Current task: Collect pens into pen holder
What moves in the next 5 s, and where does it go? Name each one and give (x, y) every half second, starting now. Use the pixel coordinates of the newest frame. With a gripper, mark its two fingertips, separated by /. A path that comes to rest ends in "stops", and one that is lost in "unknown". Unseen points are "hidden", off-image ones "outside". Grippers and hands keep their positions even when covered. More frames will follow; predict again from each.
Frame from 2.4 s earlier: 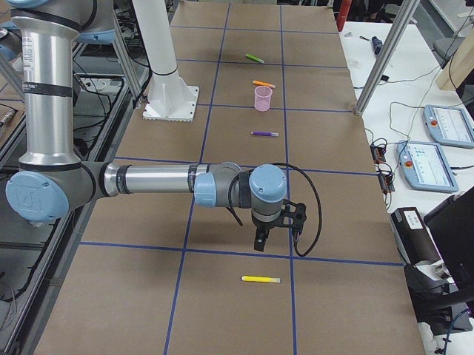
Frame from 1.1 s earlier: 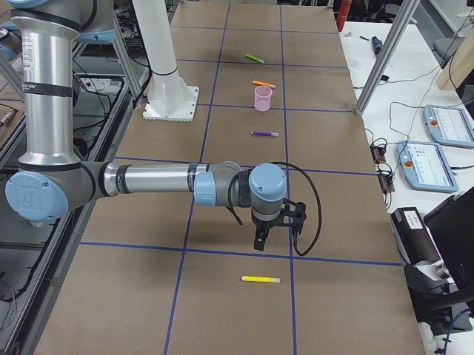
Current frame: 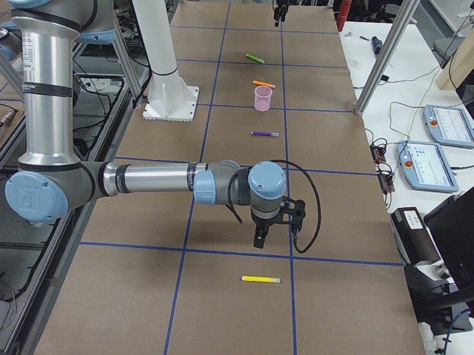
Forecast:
robot's left gripper: (283, 24)/(277, 29) (282, 36)/(274, 42) (275, 44)/(267, 50) (267, 51)/(261, 57) (265, 55)/(259, 60) (265, 56)/(259, 61) (265, 56)/(259, 62) (265, 57)/(259, 62) (265, 58)/(259, 63) (263, 60)/(257, 64) (262, 61)/(258, 65)
robot's right gripper: (267, 216)/(261, 242) (268, 213)/(263, 239) (268, 213)/(263, 239) (267, 213)/(262, 239) (265, 213)/(260, 238) (262, 214)/(257, 239) (265, 213)/(262, 237) (262, 226)/(258, 251) (262, 238)/(259, 263) stops

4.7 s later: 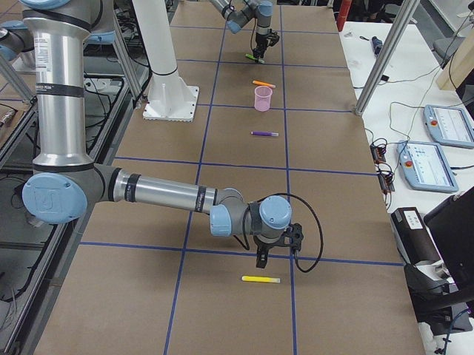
green marker pen: (255, 58) (255, 58) (255, 58) (255, 58) (255, 58) (255, 58) (255, 58) (256, 56) (257, 54) (260, 52) (265, 51)
robot's left gripper: (262, 60)/(257, 65) (262, 61)/(258, 65) (261, 62)/(258, 65) (261, 62)/(257, 65) (261, 62)/(257, 65) (260, 63)/(258, 65) (260, 63)/(258, 65) (260, 63)/(258, 65) (261, 61)/(259, 62) (267, 55)/(266, 56) (271, 54)/(270, 56)
robot's right gripper: (263, 236)/(260, 261) (263, 236)/(260, 260) (263, 236)/(260, 260) (263, 236)/(260, 260) (263, 235)/(261, 260) (263, 235)/(261, 260) (263, 235)/(261, 260) (264, 235)/(261, 259) (265, 231)/(263, 256) (263, 238)/(262, 263) (259, 253)/(259, 278)

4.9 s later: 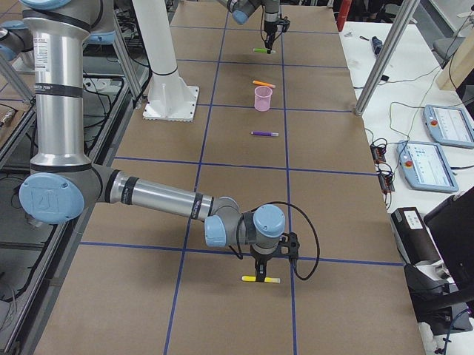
green marker pen: (264, 51) (267, 52) (269, 52) (271, 53) (271, 54) (272, 54) (272, 54) (274, 54) (276, 55) (278, 56) (280, 57)
robot's left gripper: (271, 54)/(270, 56) (274, 55)/(273, 56) (276, 56)/(276, 57) (278, 56)/(277, 58) (278, 57)/(277, 58) (279, 57)/(278, 58) (279, 57)/(278, 58) (281, 57)/(280, 58) (285, 58)/(285, 60) stops
robot's right gripper: (260, 251)/(259, 276) (263, 261)/(264, 286) (270, 261)/(271, 287) (269, 264)/(269, 290) (267, 267)/(267, 291) (266, 270)/(266, 290) (266, 274)/(266, 288) stops

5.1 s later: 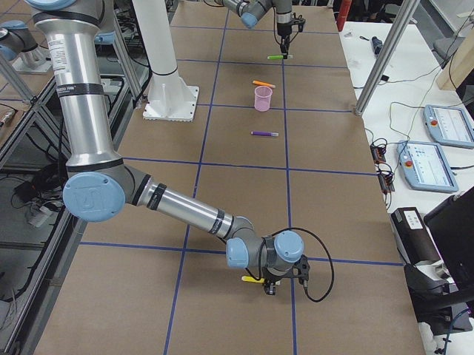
green marker pen: (280, 57) (280, 57) (283, 60) (285, 64) (282, 73) (278, 81) (275, 82) (272, 83) (264, 92) stops
yellow marker pen: (261, 280) (263, 280) (279, 265) (294, 249) (301, 236) (308, 224) (309, 215) (309, 207) (311, 199) (309, 184) (306, 168)
robot's left gripper: (287, 59)/(286, 61) (287, 59)/(286, 61) (291, 60)/(291, 62) (293, 64)/(294, 65) (289, 78)/(289, 79) (285, 81)/(285, 82) (281, 81)/(280, 82) (279, 81)/(279, 82) (277, 78)/(276, 81) (276, 73)/(275, 78) (278, 71)/(276, 78)
robot's right gripper: (266, 278)/(265, 285) (267, 278)/(267, 282) (283, 263)/(283, 267) (300, 246)/(300, 251) (308, 235)/(307, 239) (312, 222)/(312, 226) (313, 217)/(312, 221) (314, 206)/(314, 210) (316, 198)/(315, 202) (316, 184)/(316, 188) (310, 167)/(310, 170)

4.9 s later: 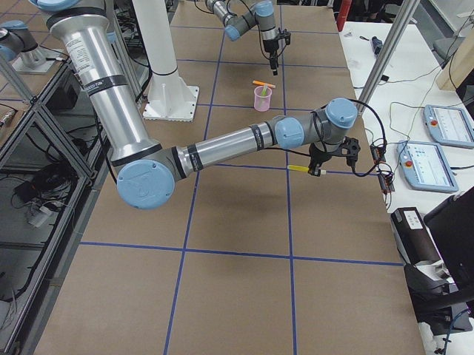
yellow marker pen: (307, 169) (304, 159) (301, 148) (298, 137) (295, 128) (291, 120) stops
robot's left gripper: (278, 70)/(276, 77) (277, 77)/(276, 85) (277, 80)/(276, 88) (274, 82)/(273, 90) (273, 83)/(271, 90) (272, 84)/(270, 90) (271, 84)/(269, 89) stops
robot's right gripper: (311, 168)/(310, 172) (306, 156)/(305, 159) (303, 143)/(303, 146) (302, 136)/(301, 139) (298, 128)/(298, 131) (295, 119)/(295, 123) stops

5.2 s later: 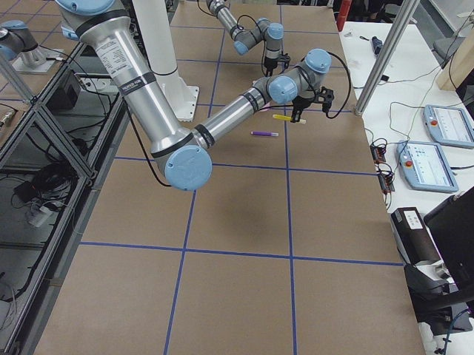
yellow marker pen: (289, 119) (289, 116) (289, 114) (287, 107) (282, 94) (278, 82) (273, 84) (268, 88) (266, 90) (263, 94) (261, 96)
robot's left gripper: (269, 86)/(268, 90) (268, 87)/(268, 89) (269, 85)/(269, 87) (278, 76)/(278, 77) (286, 65)/(286, 66) (289, 60)/(289, 61) (290, 57)/(290, 58) (289, 57)/(289, 58) (289, 58)/(289, 59) (289, 58)/(289, 59) (292, 56)/(293, 57)
robot's right gripper: (293, 118)/(293, 122) (293, 118)/(293, 121) (293, 117)/(293, 121) (294, 100)/(294, 104) (292, 87)/(292, 90) (282, 80)/(281, 83) (273, 80)/(273, 83) (270, 87)/(270, 90) (267, 89)/(267, 91) (268, 80)/(268, 89) (277, 74)/(277, 87)

